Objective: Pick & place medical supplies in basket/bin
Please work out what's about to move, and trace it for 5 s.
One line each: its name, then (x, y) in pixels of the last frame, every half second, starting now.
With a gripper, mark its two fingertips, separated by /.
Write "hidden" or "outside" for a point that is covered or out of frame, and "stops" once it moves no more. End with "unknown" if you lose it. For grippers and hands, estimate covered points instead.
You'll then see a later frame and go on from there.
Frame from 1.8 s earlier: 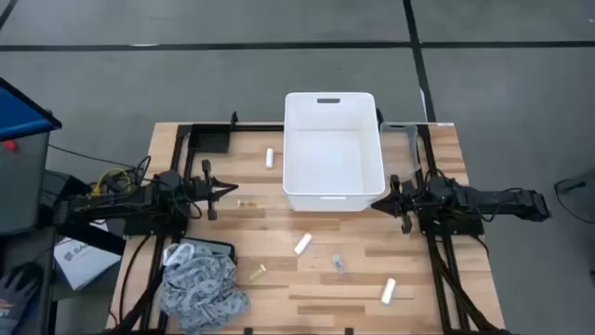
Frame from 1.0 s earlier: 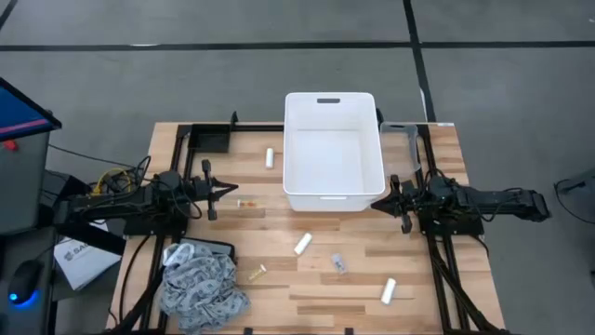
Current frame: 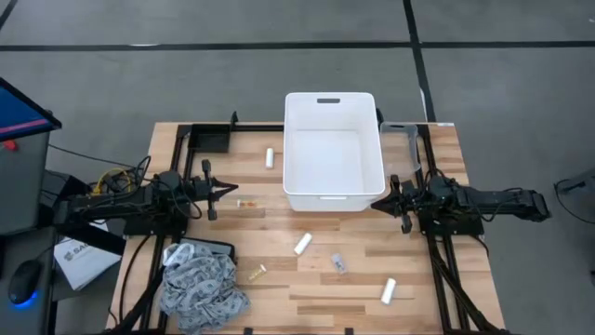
robot's left gripper: (239, 187)/(239, 187) (238, 184)/(238, 184) (230, 165)/(230, 165) (223, 159)/(223, 159) (223, 156)/(223, 156) (215, 150)/(215, 150) (216, 153)/(216, 153) (217, 157)/(217, 157) (217, 157)/(217, 157) (217, 158)/(217, 158) (209, 150)/(204, 155)
robot's right gripper: (371, 206)/(371, 206) (371, 206)/(371, 206) (371, 206)/(371, 206) (371, 206)/(371, 206) (371, 205)/(371, 205) (373, 201)/(373, 201) (397, 195)/(397, 195) (432, 183)/(432, 183) (438, 182)/(438, 182) (434, 177)/(434, 177) (442, 170)/(438, 169)

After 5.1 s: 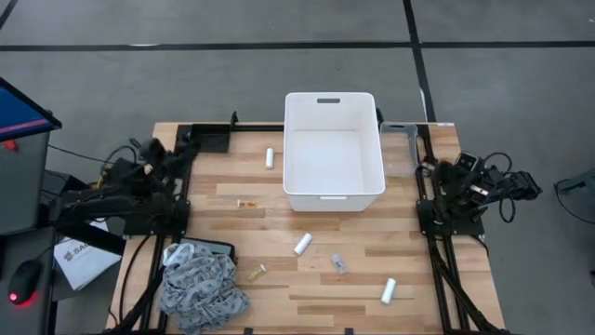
small amber vial with white cap: (246, 204) (246, 204) (246, 204) hidden hidden hidden (250, 195) hidden hidden hidden (223, 142)
robot's left gripper: (203, 140)/(198, 149) (235, 188)/(237, 201) (240, 204)/(238, 219) (248, 197)/(248, 211) (243, 198)/(243, 211) (244, 201)/(244, 211) (244, 197)/(246, 201) (228, 161)/(232, 162) (213, 141)/(217, 139) (217, 136)/(220, 134) (220, 137)/(226, 134)
robot's right gripper: (449, 165)/(442, 162) (464, 153)/(444, 142) (453, 153)/(436, 143) stops

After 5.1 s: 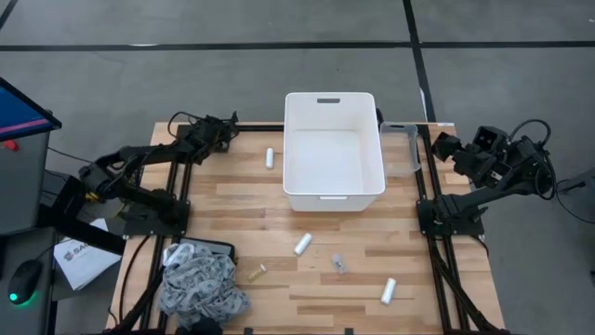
robot's left gripper: (220, 138)/(226, 134) (228, 128)/(234, 123) (260, 180)/(260, 185) (240, 269)/(235, 279) (253, 263)/(255, 277) (255, 263)/(259, 276) (261, 261)/(265, 274) (260, 263)/(264, 271) (260, 266)/(262, 272) (253, 239)/(257, 245) (223, 153)/(229, 154)

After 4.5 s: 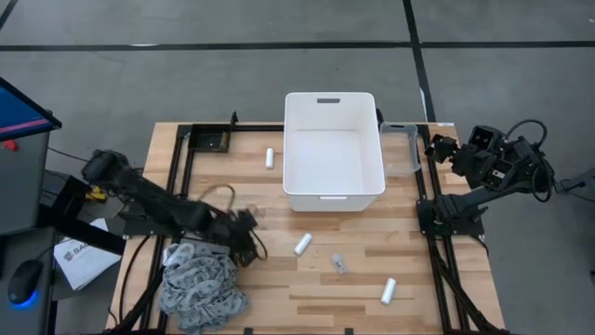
robot's left gripper: (253, 239)/(257, 245) (223, 153)/(229, 154) (205, 127)/(212, 128) (211, 128)/(217, 130) (208, 125)/(216, 126) (230, 134)/(236, 137) (240, 127)/(243, 134) (242, 126)/(244, 134) (244, 133)/(242, 147) stops
robot's right gripper: (455, 153)/(435, 145) (455, 154)/(435, 144) (454, 154)/(435, 144) (453, 154)/(435, 143) (451, 155)/(433, 144) (438, 159)/(422, 149) (379, 215)/(375, 215) (352, 271)/(360, 269) (335, 277)/(346, 271) (343, 268)/(353, 260) (334, 265)/(344, 257)

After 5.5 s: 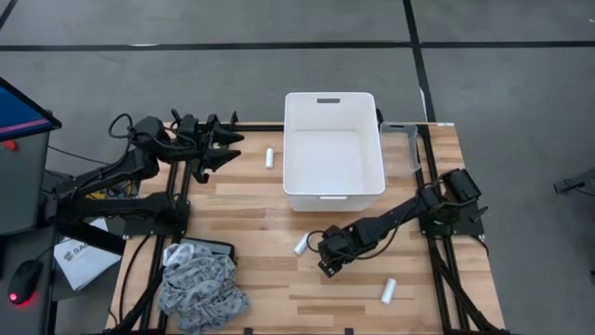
clear plastic bottle: hidden hidden (322, 287) (288, 296) (254, 304) (254, 304) (258, 302) stops
robot's left gripper: (244, 138)/(241, 151) (244, 140)/(241, 154) (255, 182)/(250, 197) (264, 201)/(259, 217) (236, 237)/(228, 251) (252, 255)/(241, 266) (260, 279)/(247, 288) (258, 289)/(245, 299) (260, 292)/(248, 304) (263, 294)/(252, 306) (259, 296)/(253, 303)
robot's right gripper: (330, 264)/(340, 255) (335, 264)/(340, 258) (332, 282)/(336, 276) (332, 279)/(335, 275) (330, 279)/(333, 276) (327, 274)/(330, 271) (329, 284)/(333, 281) (331, 284)/(334, 281) stops

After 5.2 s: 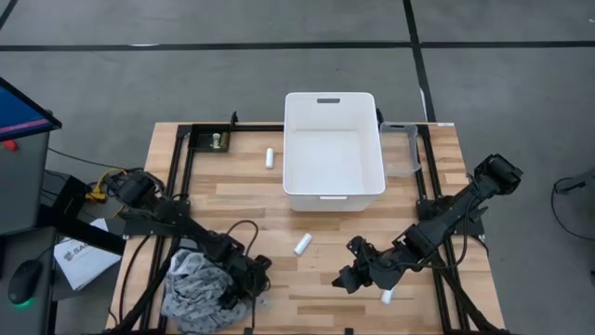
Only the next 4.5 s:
clear plastic bottle: (262, 301) (263, 283) (263, 222) (255, 164) (230, 122) (218, 118) (217, 130) (218, 139) stops
robot's left gripper: (258, 295)/(252, 302) (262, 277)/(256, 285) (268, 216)/(267, 224) (247, 170)/(249, 177) (225, 122)/(230, 126) (208, 125)/(215, 128) (208, 141)/(215, 141) (208, 147)/(214, 144) (210, 141)/(220, 134) (232, 144)/(242, 143)
robot's right gripper: (333, 284)/(337, 282) (332, 282)/(336, 280) (328, 276)/(332, 274) (323, 264)/(327, 261) (335, 237)/(338, 234) (335, 216)/(338, 213) (343, 208)/(346, 205) (358, 195)/(361, 192) (361, 190)/(364, 187) (361, 189)/(364, 186)

